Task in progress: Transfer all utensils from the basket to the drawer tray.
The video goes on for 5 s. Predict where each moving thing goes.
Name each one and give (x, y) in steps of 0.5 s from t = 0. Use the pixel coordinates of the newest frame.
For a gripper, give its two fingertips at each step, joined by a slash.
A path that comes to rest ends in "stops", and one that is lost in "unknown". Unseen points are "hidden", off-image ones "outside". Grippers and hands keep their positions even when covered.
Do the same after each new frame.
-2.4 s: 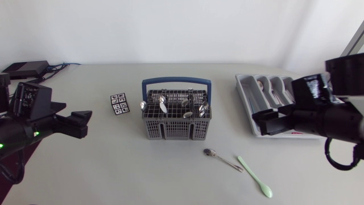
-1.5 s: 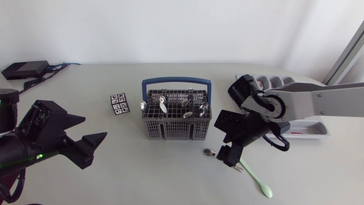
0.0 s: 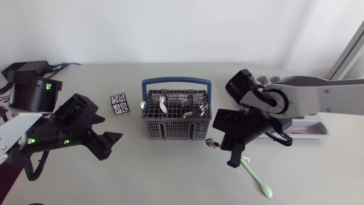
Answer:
metal spoon: (226, 150) (268, 134) (295, 125) (300, 125) (296, 132) hidden hidden (296, 132) hidden (296, 132) hidden
metal spoon: (148, 112) (148, 112) (148, 112) (148, 112) (148, 112) (148, 112) (148, 112) (143, 103) (141, 86) (168, 105) (194, 123)
robot's left gripper: (105, 119)/(123, 136) (109, 99)/(127, 112) (117, 98)/(133, 108) (122, 98)/(138, 109) (133, 100)/(147, 108) (143, 102)/(149, 105) (147, 105)/(147, 105) (139, 92)/(139, 92) (130, 63)/(130, 63) (166, 98)/(166, 98) (193, 120)/(193, 120)
robot's right gripper: (223, 150)/(223, 149) (266, 135)/(266, 135) (294, 123)/(294, 122) (297, 127)/(297, 126) (300, 127)/(300, 115) (284, 125)/(287, 106) (271, 128)/(274, 106) (251, 133)/(255, 108) (244, 139)/(248, 113) (219, 143)/(224, 113) (195, 140)/(199, 116)

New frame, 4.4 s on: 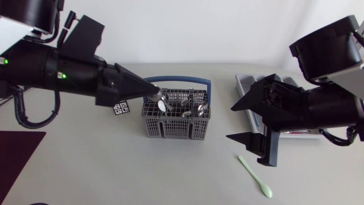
metal spoon: (161, 101) (194, 122) (196, 130) (196, 136) (257, 126) (299, 120) (298, 126) (295, 131) hidden (295, 131) hidden
white plastic spoon: (164, 110) hidden hidden hidden hidden (164, 110) (164, 110) hidden (164, 110) (163, 110) (159, 104)
metal spoon: (163, 105) hidden hidden hidden hidden (163, 105) (163, 105) (163, 105) (163, 104) (161, 104) (156, 99)
robot's left gripper: (158, 90)/(158, 90) (191, 117)/(191, 118) (195, 123)/(195, 124) (188, 100)/(193, 109) (149, 79)/(164, 87) (149, 96)/(163, 104) (149, 104)/(164, 112) (154, 108)/(167, 113) (159, 107)/(167, 109) (164, 103)/(165, 103) (160, 99)/(160, 99)
robot's right gripper: (227, 140)/(232, 111) (196, 144)/(202, 116) (193, 135)/(194, 127) (195, 144)/(195, 143) (252, 128)/(252, 128) (295, 123)/(295, 123) (294, 127)/(294, 126) (294, 128)/(300, 114) (277, 128)/(284, 109) (264, 130)/(271, 110) (255, 135)/(261, 114)

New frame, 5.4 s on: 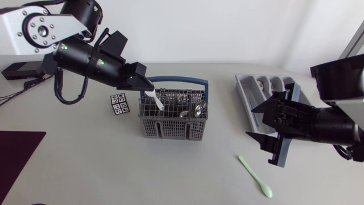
white plastic spoon: (154, 99) (151, 97) (150, 95) (156, 96) (178, 119) (189, 134) (191, 143) (217, 138) (261, 125) (299, 120) (303, 122)
metal spoon: (151, 95) (147, 93) (147, 93) (154, 97) (174, 115) (185, 131) (185, 148) (198, 148) (218, 138) stops
robot's left gripper: (153, 89)/(154, 89) (149, 89)/(150, 89) (151, 86)/(152, 86) (155, 92)/(156, 92) (175, 115)/(175, 116) (187, 126)/(188, 127) (188, 126)/(190, 129) (185, 121)/(190, 127) (184, 111)/(201, 134) (209, 123)/(223, 150) (217, 125)/(228, 149)
robot's right gripper: (246, 135)/(252, 113) (232, 135)/(239, 113) (223, 142)/(230, 120) (215, 143)/(222, 121) (197, 139)/(203, 114) (188, 141)/(189, 133) (187, 146)/(187, 146) (200, 153)/(200, 153) (263, 128)/(263, 128) (295, 120)/(295, 120) (299, 128)/(300, 124)

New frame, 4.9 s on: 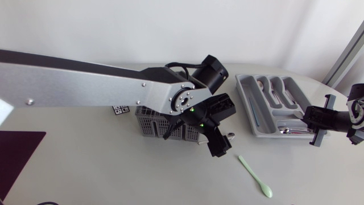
white plastic spoon: (305, 120) (295, 131) stops
metal spoon: (218, 138) (218, 138) (218, 138) (218, 138) (218, 138) (218, 138) (218, 140) (226, 135) (246, 116) (255, 98) (258, 80)
robot's left gripper: (217, 124)/(228, 149) (219, 126)/(228, 148) (218, 128)/(224, 149) (224, 125)/(228, 147) (221, 128)/(225, 146) (221, 132)/(224, 147) (217, 138)/(218, 143) (222, 143)/(222, 144) (246, 116)/(247, 117) (257, 90)/(257, 91) (260, 82)/(261, 82)
robot's right gripper: (301, 121)/(301, 121) (299, 135)/(303, 122) (298, 138)/(305, 120) (297, 140)/(304, 122) (290, 145)/(297, 126) (290, 146)/(297, 126) (291, 146)/(298, 126) (286, 152)/(294, 130) (262, 145)/(274, 125) (243, 115)/(256, 108) (244, 98)/(250, 97)

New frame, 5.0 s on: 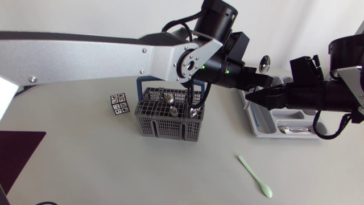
metal spoon: (258, 80) (269, 85) (281, 91) (305, 104) (297, 126) (295, 130) (295, 130) hidden (295, 130) hidden (295, 130)
light green plastic spoon: (256, 178) (256, 178) (256, 178) (256, 178) (256, 178) (256, 178) (256, 178) (256, 178) (258, 176) (266, 170) (273, 166)
robot's left gripper: (260, 82)/(261, 82) (255, 74)/(262, 75) (251, 59)/(271, 65) (238, 85)/(255, 99) (196, 78)/(211, 93) (167, 85)/(181, 99) (153, 99)/(166, 115) (147, 103)/(159, 118) (147, 104)/(159, 120) (146, 107)/(158, 122) (148, 108)/(160, 125)
robot's right gripper: (244, 98)/(250, 97) (247, 97)/(247, 97) (269, 108)/(269, 108) (304, 118)/(304, 118) (306, 132)/(306, 130) (303, 125)/(306, 112) (267, 150)/(272, 139) (262, 183)/(265, 172) (258, 183)/(260, 177) (269, 164)/(269, 163) (276, 166)/(272, 154)

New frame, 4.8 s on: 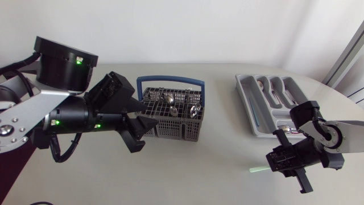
light green plastic spoon: (273, 167) (272, 166) (269, 164) (263, 167) (263, 169) (272, 169) (284, 169) (284, 169) (288, 163) (292, 154) (297, 142)
robot's left gripper: (148, 107)/(160, 124) (148, 108)/(160, 125) (148, 110)/(160, 127) (147, 112)/(159, 129) stops
robot's right gripper: (274, 170)/(272, 166) (274, 167)/(272, 151) (285, 183)/(286, 171) (266, 164)/(268, 153) (248, 186)/(248, 172) (281, 187)/(282, 175) (280, 173)/(283, 159) (276, 167)/(282, 157) (277, 166)/(278, 165) (296, 132)/(296, 131) (300, 127)/(300, 127)

